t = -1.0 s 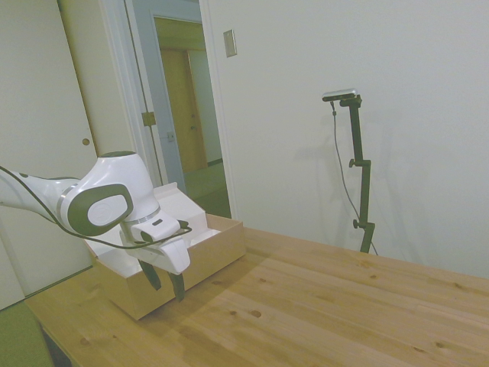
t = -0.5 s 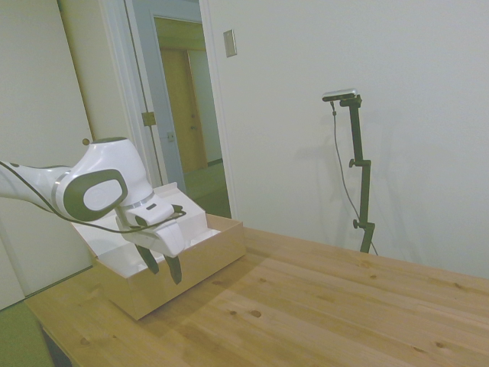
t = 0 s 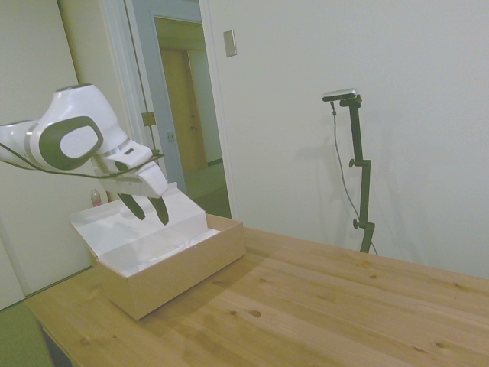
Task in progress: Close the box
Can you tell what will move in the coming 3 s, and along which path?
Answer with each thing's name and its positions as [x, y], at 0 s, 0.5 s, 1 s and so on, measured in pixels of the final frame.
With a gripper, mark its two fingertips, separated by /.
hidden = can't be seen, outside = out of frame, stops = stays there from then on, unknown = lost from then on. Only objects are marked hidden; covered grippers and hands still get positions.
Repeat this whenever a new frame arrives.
cardboard box with hinged lid: [158, 248] [158, 248] [158, 248] [158, 248] [159, 248] [164, 243] [168, 261]
gripper: [165, 220]/[143, 216] [132, 190]/[107, 195] [118, 180]/[94, 190] [107, 188]/[85, 200] [127, 197]/[107, 209] [163, 164]/[141, 176] [217, 211]/[189, 214]

